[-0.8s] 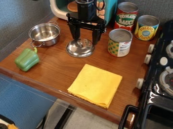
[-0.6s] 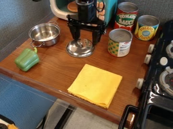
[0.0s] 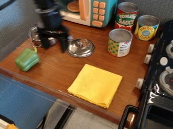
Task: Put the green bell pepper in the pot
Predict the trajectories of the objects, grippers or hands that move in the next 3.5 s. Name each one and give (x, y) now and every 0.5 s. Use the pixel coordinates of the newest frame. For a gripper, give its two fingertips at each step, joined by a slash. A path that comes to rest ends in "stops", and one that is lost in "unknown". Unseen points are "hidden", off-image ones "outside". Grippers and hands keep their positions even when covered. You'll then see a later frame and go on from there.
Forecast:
green bell pepper: (27, 60) (27, 60) (27, 60) (27, 60) (25, 54) (24, 38) (33, 30) (40, 32)
black robot gripper: (46, 49)/(64, 53) (18, 51)/(34, 57) (11, 57)/(28, 63) (13, 63)/(29, 68) (13, 59)/(29, 64) (12, 44)/(29, 47) (23, 36)/(38, 37) (32, 38)/(47, 39)

